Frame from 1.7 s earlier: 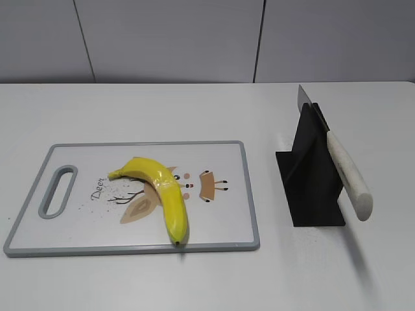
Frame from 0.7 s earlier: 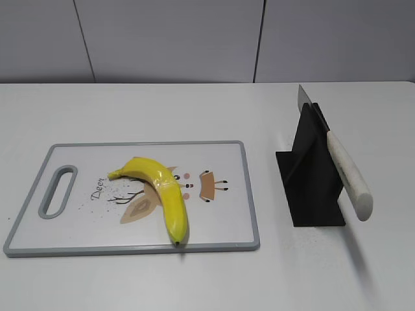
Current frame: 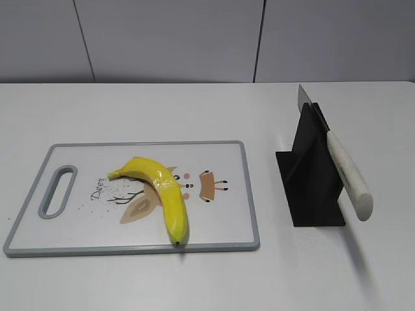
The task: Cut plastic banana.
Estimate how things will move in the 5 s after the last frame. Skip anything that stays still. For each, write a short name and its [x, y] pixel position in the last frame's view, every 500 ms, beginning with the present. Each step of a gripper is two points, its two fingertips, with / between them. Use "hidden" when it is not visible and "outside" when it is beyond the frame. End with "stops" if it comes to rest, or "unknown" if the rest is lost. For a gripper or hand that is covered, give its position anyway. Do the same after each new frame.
white-handled knife: [335, 154] [335, 154] [335, 154] [335, 154] [335, 154] [336, 151] [346, 134] [353, 100] [311, 72] [239, 80] [180, 105]
robot's left gripper: outside outside outside outside outside outside outside outside outside outside [24, 72]/[32, 125]
robot's right gripper: outside outside [399, 159]/outside [339, 180]/[384, 172] [329, 199]/[366, 194] [336, 200]/[351, 199] [344, 173]/[360, 173] [364, 135]/[381, 136] [336, 95]/[350, 90] [290, 106]/[294, 97] [246, 113]/[243, 103]

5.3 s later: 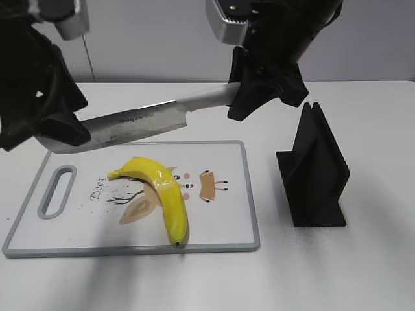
white-handled knife: [156, 119] [168, 143] [180, 168] [181, 159] [177, 133] [175, 107] [201, 111] [249, 49] [323, 42] [351, 84] [347, 95]
robot's left gripper: [82, 103]/[80, 145] [94, 136]/[94, 136] [118, 174]/[118, 174] [125, 187]/[125, 188] [106, 134]/[106, 134] [101, 116]/[100, 127] [92, 84]/[101, 122] outside/[5, 100] outside outside outside
robot's right gripper: [233, 116]/[230, 106] [230, 114]/[227, 104] [238, 168]/[236, 160] [242, 182]/[240, 174] [243, 132]/[241, 122] [245, 119]/[243, 110] [253, 115]/[255, 106] [265, 69]/[275, 66] [338, 47]/[351, 48] [357, 111]/[371, 112] [355, 112]/[369, 114]

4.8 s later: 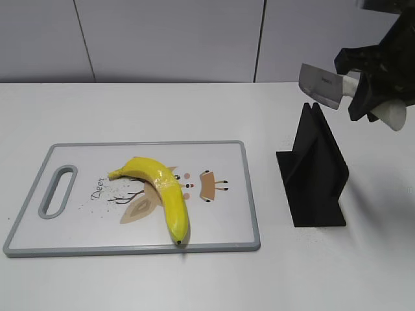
white-handled knife: [350, 96] [339, 94] [348, 93] [346, 105] [352, 98] [350, 97] [346, 116] [343, 151] [343, 168] stops
robot's right gripper: [354, 115]/[369, 117] [347, 114]/[361, 115] [353, 114]/[368, 114] [352, 136]/[366, 136] [355, 124]/[370, 125] [349, 124]/[364, 125] [351, 138]/[366, 138] [351, 174]/[366, 174] [323, 168]/[370, 169] [369, 179]/outside outside

